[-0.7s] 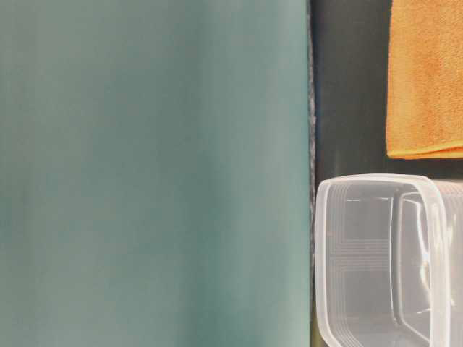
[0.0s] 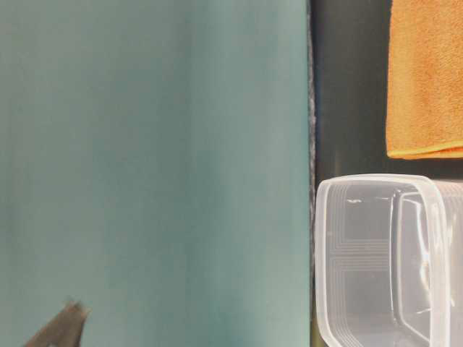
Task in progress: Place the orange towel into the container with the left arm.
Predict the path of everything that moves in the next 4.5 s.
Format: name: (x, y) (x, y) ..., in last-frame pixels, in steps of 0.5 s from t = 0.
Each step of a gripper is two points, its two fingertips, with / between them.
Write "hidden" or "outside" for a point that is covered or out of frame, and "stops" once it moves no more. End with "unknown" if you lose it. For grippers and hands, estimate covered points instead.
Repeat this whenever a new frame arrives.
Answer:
orange towel: (430, 76) (430, 76) (430, 76) (430, 76) (432, 75) (363, 74) (232, 112) (249, 213) (293, 266) (361, 278)
black and white gripper: (87, 312)/(74, 303) (176, 191)/(169, 183) (309, 91)/(305, 82) (420, 55)/(418, 43) (462, 54)/(462, 44) (369, 54)/(365, 48) (199, 105)/(195, 98) (220, 216)/(216, 209) (235, 271)/(227, 260) (243, 279)/(229, 260)

